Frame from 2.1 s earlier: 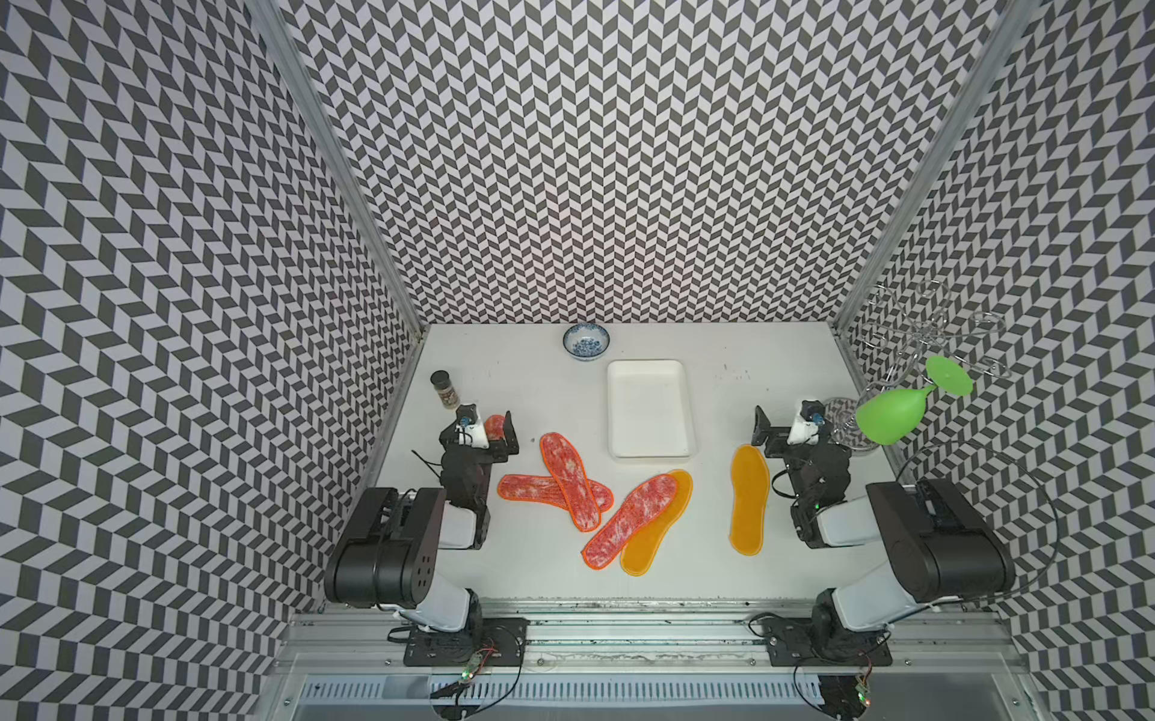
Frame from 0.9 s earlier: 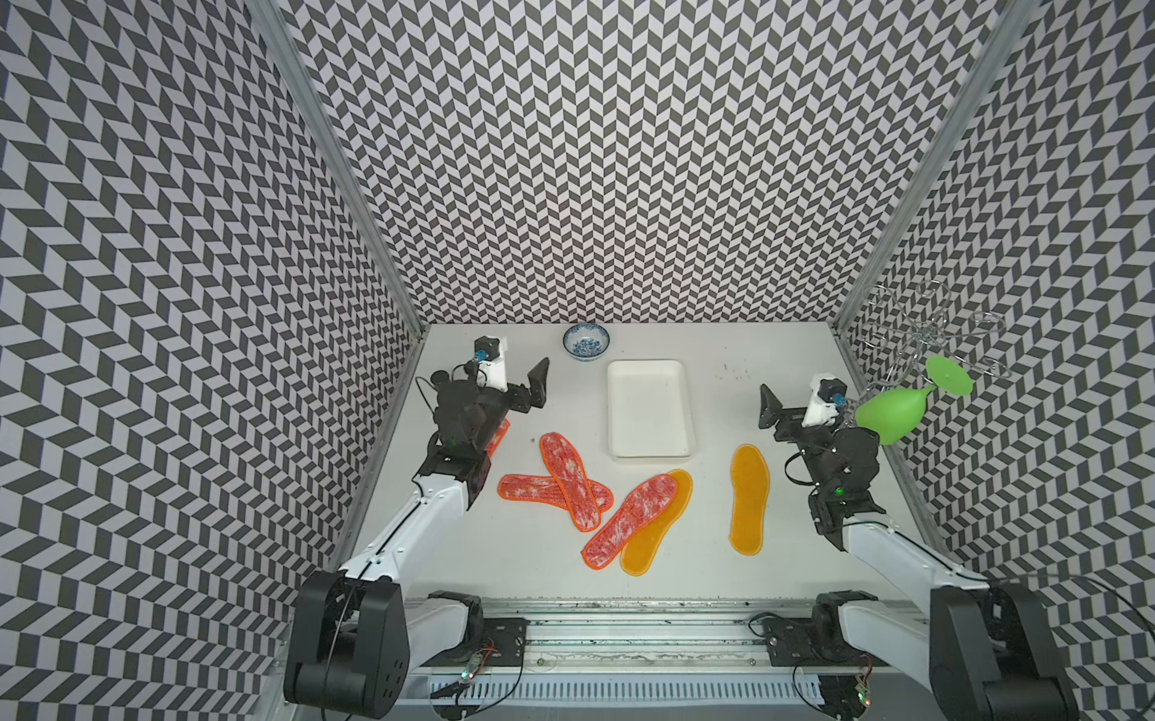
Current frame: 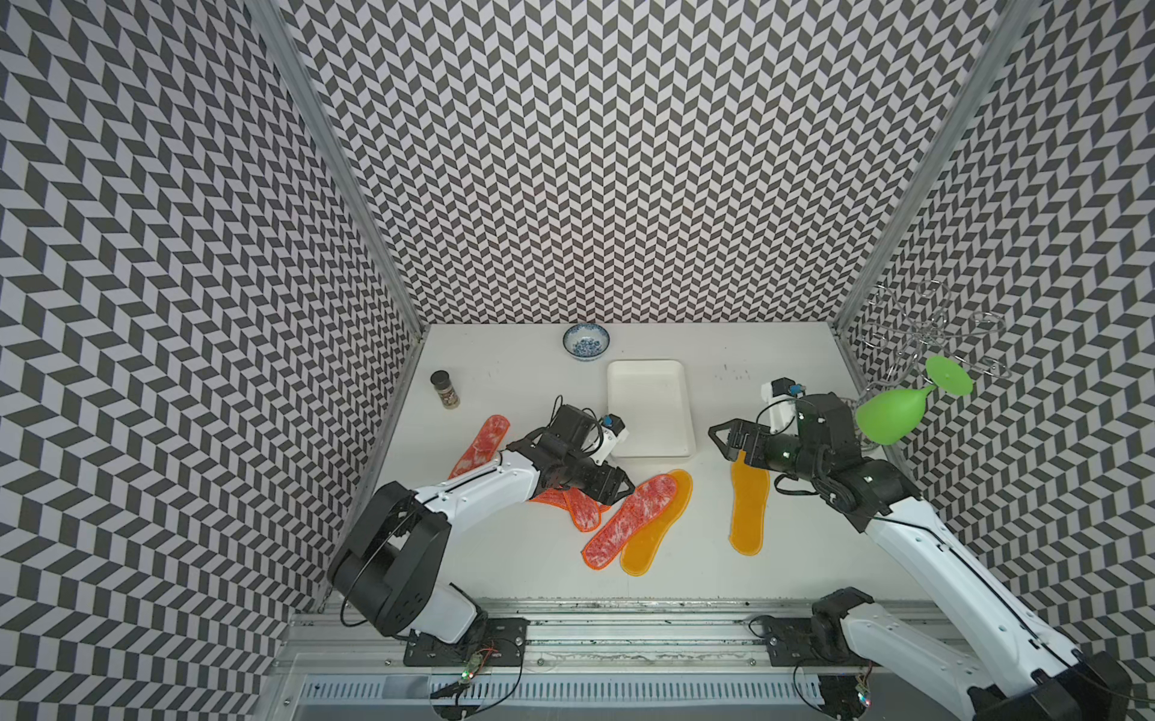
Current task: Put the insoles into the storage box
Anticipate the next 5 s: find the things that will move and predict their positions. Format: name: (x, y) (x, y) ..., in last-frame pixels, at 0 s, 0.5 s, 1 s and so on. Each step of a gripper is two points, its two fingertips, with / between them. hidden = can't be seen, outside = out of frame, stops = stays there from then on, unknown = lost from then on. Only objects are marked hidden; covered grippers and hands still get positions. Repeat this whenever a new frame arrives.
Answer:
red patterned insole: (630, 519) (630, 519) (630, 519) (630, 523) (624, 500) (623, 435) (623, 421) (625, 416) (633, 402) stops
robot's left gripper: (611, 477)/(633, 490) (624, 490)/(640, 501) (626, 501)/(639, 511) (630, 508)/(631, 509) (624, 481)/(625, 482) (606, 421)/(608, 420) (606, 415)/(608, 414) (606, 411)/(609, 410) (577, 395)/(600, 387) (552, 395)/(584, 389) (549, 398)/(579, 392)
robot's right gripper: (709, 431)/(745, 440) (703, 446)/(735, 458) (701, 448)/(733, 461) (700, 449)/(732, 462) (699, 443)/(729, 457) (679, 414)/(699, 427) (634, 418)/(643, 423) (630, 418)/(631, 419) (642, 400)/(643, 401) (639, 394)/(640, 395) (632, 395)/(633, 396)

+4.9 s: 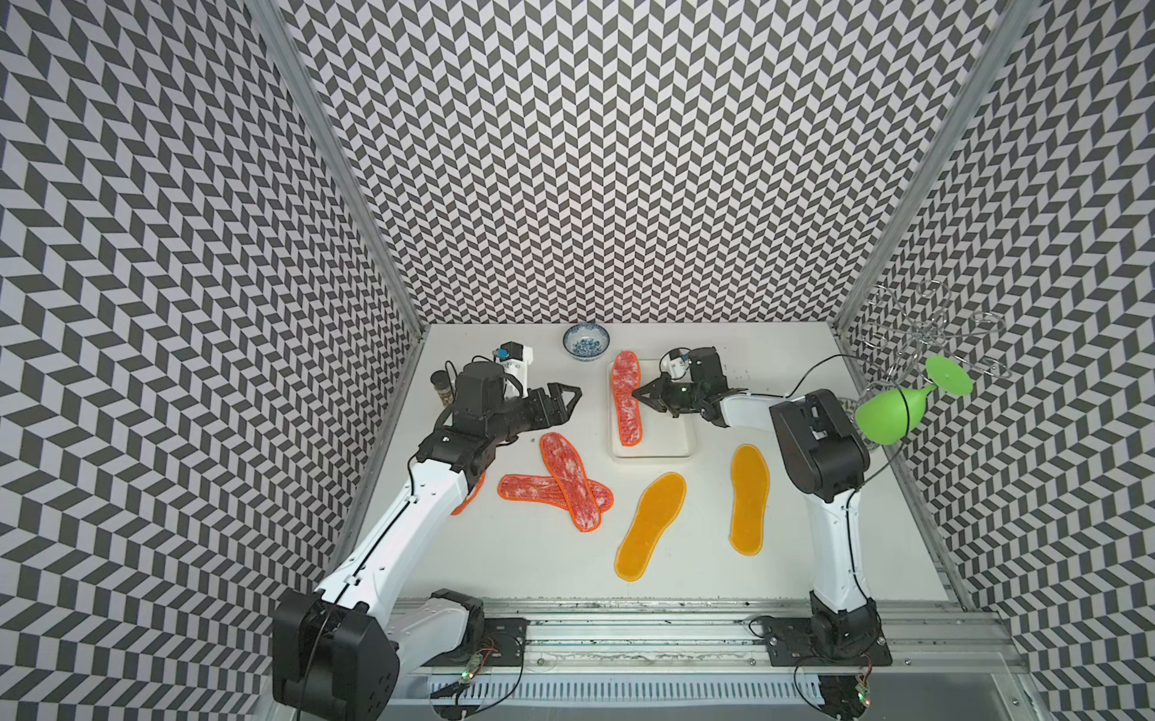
robot's left gripper: (549, 398)/(580, 392) (552, 400)/(581, 394) (553, 406)/(582, 400) (553, 410)/(583, 404) (540, 427)/(569, 419) (534, 454)/(562, 446) (538, 467)/(564, 460) (537, 465)/(561, 460) (541, 456)/(560, 454) (553, 453)/(554, 453) (551, 455)/(552, 455)
robot's right gripper: (633, 393)/(633, 394) (632, 410)/(633, 411) (633, 414)/(636, 416) (630, 403)/(641, 410) (636, 377)/(653, 383) (634, 414)/(664, 412) (631, 432)/(663, 428) (629, 438)/(662, 433) (626, 440)/(658, 436) stops

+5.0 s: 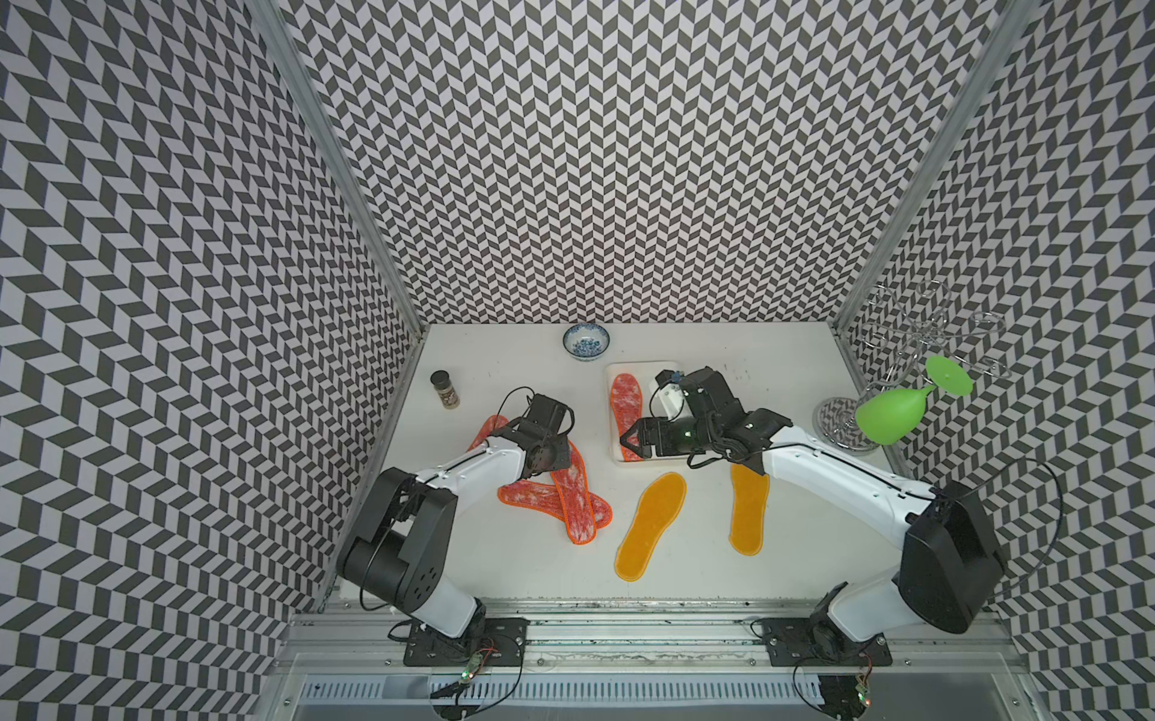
red patterned insole: (572, 490) (576, 471) (580, 453) (580, 444) (601, 407) (605, 391) (605, 393) (632, 409) (658, 403) (665, 402) (664, 414)
robot's left gripper: (551, 455)/(552, 455) (550, 407)/(551, 406) (561, 404)/(563, 404) (559, 402)/(569, 401) (562, 390)/(580, 388) (590, 395)/(600, 393) (596, 394)/(597, 394) (625, 408)/(626, 407) (650, 403)/(651, 402) (660, 403)/(661, 403) (661, 414)/(662, 414)
robot's right gripper: (620, 441)/(650, 440) (603, 433)/(624, 435) (589, 433)/(602, 435) (590, 431)/(591, 432) (618, 396)/(619, 396) (619, 384)/(619, 384) (622, 384)/(624, 385) (679, 370)/(695, 375) (704, 373)/(724, 379) (702, 381)/(724, 388) (701, 383)/(723, 390)

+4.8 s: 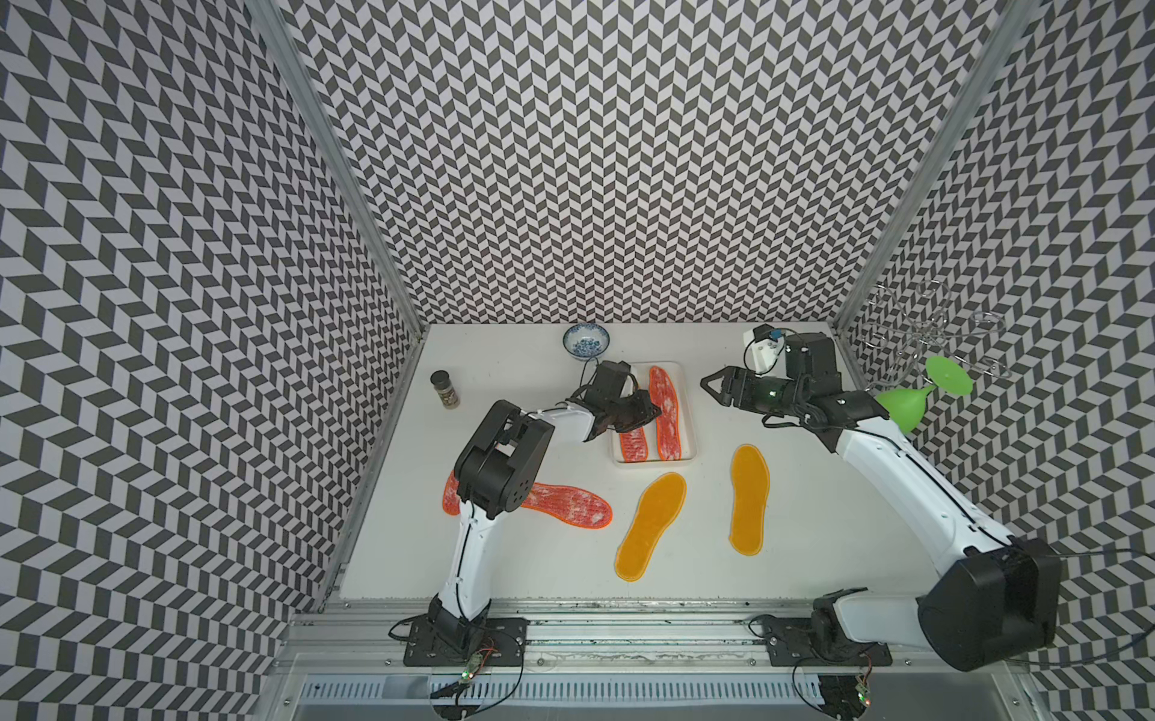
robot's left gripper: (660, 412)/(661, 412) (658, 419)/(664, 416) (656, 417)/(672, 410) (653, 420)/(675, 413) (645, 418)/(670, 414) (577, 407)/(604, 405) (529, 443)/(559, 439) (509, 450)/(557, 446) (531, 440)/(572, 457) (545, 471)/(571, 500) (548, 473)/(569, 499)
robot's right gripper: (702, 382)/(724, 388) (700, 386)/(722, 392) (700, 386)/(722, 392) (700, 385)/(723, 391) (701, 381)/(725, 386) (691, 392)/(716, 396) (669, 414)/(697, 415) (667, 421)/(697, 421) (668, 424)/(699, 423) stops

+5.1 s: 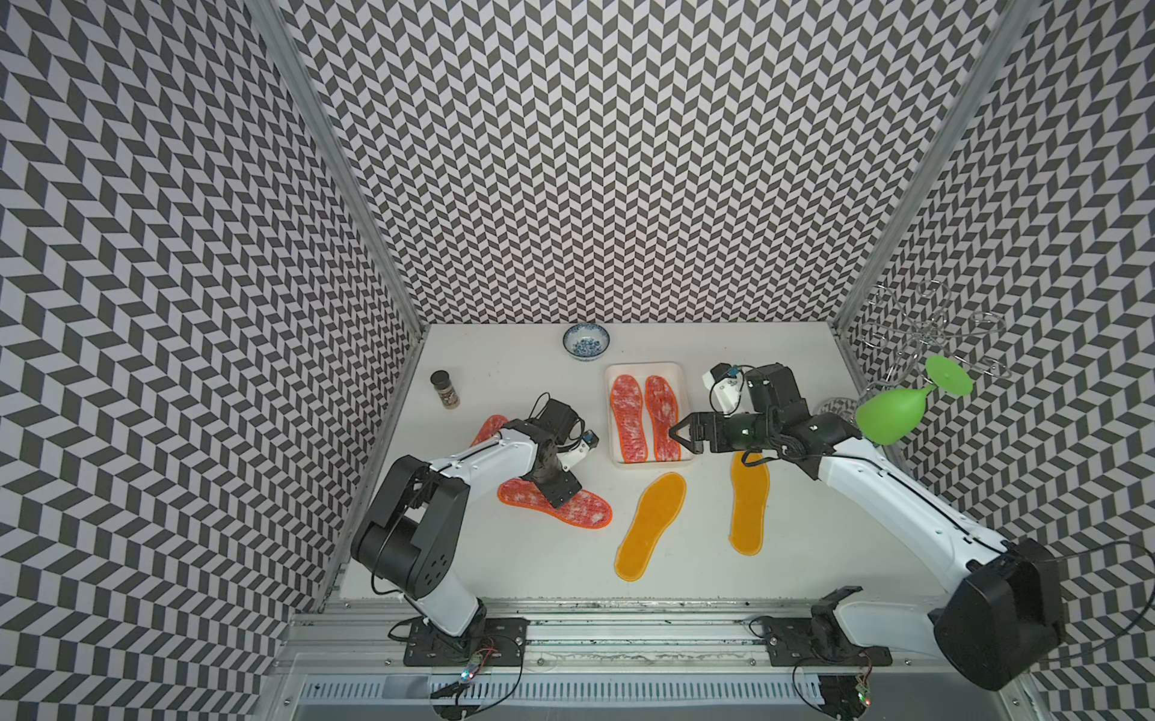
red patterned insole: (556, 503) (559, 503) (561, 500) (564, 493) (563, 453) (596, 413) (603, 397) (605, 393) (609, 393) (626, 392) (633, 399)
robot's left gripper: (548, 473)/(569, 499) (552, 479)/(571, 501) (563, 493)/(567, 497) (561, 483)/(563, 485) (559, 444)/(561, 445) (584, 403)/(586, 402) (591, 391)/(593, 390) (592, 391)/(593, 390) (585, 396)/(597, 387) (557, 379)/(579, 366) (554, 383)/(582, 374)
robot's right gripper: (669, 434)/(700, 432) (669, 435)/(699, 434) (673, 432)/(703, 431) (673, 430)/(702, 429) (671, 425)/(698, 427) (648, 404)/(665, 408) (618, 399)/(628, 401) (613, 397)/(615, 398) (615, 395)/(616, 396) (637, 387)/(638, 387) (640, 396)/(641, 396)

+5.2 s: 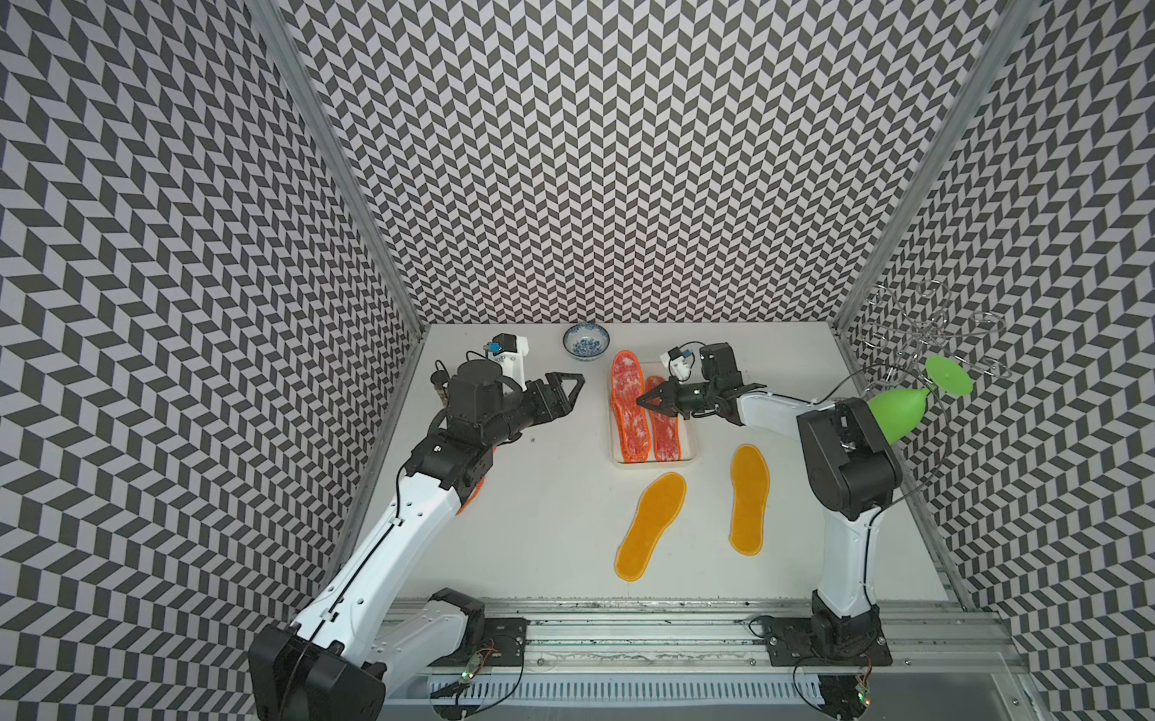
red patterned insole: (475, 461) (475, 461) (475, 461) (475, 461) (475, 461) (475, 461) (476, 461) (476, 461) (481, 447) (488, 439) (496, 443)
robot's left gripper: (554, 387)/(582, 378) (554, 393)/(582, 383) (555, 395)/(583, 386) (552, 403)/(582, 394) (541, 407)/(574, 399) (468, 421)/(502, 411) (439, 461)/(471, 450) (447, 464)/(477, 456) (468, 452)/(486, 448) (482, 446)/(485, 446) (511, 439)/(515, 439)
robot's right gripper: (637, 401)/(638, 402) (635, 412)/(636, 413) (635, 416)/(636, 417) (632, 413)/(639, 417) (633, 412)/(647, 417) (642, 389)/(660, 391) (658, 407)/(680, 405) (661, 408)/(684, 405) (666, 407)/(688, 404) (666, 407)/(688, 404) (671, 380)/(692, 377)

